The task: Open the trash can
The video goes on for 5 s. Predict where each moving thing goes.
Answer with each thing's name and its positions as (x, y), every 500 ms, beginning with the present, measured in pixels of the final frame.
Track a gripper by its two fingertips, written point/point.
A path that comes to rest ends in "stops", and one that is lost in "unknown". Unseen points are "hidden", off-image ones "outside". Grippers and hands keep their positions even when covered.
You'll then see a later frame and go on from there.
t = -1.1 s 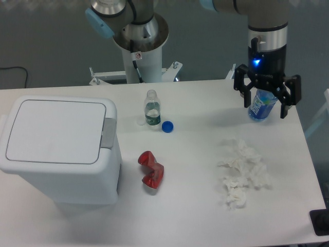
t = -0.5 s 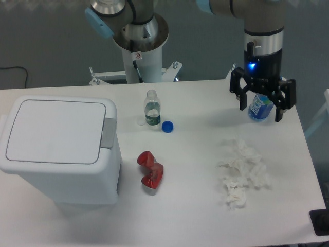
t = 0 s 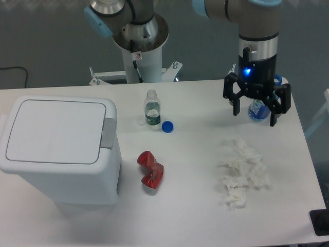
white trash can lid: (56, 132) (56, 132) (56, 132) (56, 132) (56, 132) (56, 132) (56, 132) (56, 132) (32, 121) (12, 112) (12, 111)
gripper: (272, 123)/(238, 114) (259, 132)/(222, 124) (233, 138)/(196, 132) (200, 143)/(163, 136) (177, 141)/(139, 133) (169, 136)/(130, 131) (154, 140)/(116, 133) (149, 143)/(112, 135) (150, 144)/(113, 136) (149, 144)/(112, 136) (154, 144)/(116, 135)

